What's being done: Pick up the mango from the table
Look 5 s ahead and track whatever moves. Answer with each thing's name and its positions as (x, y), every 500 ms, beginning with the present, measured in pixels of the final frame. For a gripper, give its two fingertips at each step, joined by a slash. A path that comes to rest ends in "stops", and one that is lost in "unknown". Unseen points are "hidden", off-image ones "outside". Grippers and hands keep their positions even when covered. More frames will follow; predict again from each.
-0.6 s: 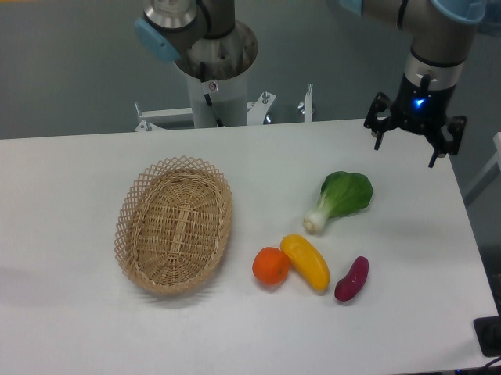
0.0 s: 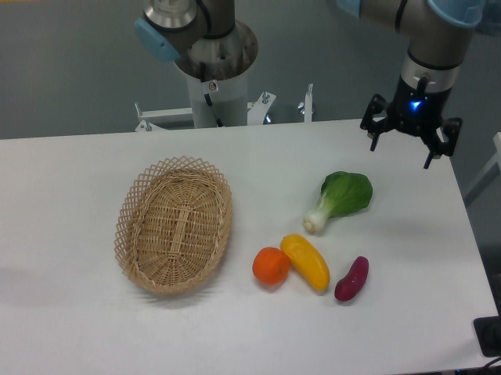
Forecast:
yellow mango: (306, 262) (306, 262) (306, 262) (306, 262) (306, 262) (306, 262) (306, 262) (307, 262) (312, 262) (324, 259) (346, 242)
gripper: (424, 165)/(375, 149) (410, 177)/(360, 164) (376, 210)/(329, 208) (356, 253)/(314, 265) (350, 261)/(313, 282) (339, 260)/(304, 280) (338, 261)/(302, 281) (333, 265)/(304, 281) (330, 269)/(311, 280) (346, 269)/(326, 279) (365, 248)/(340, 254)

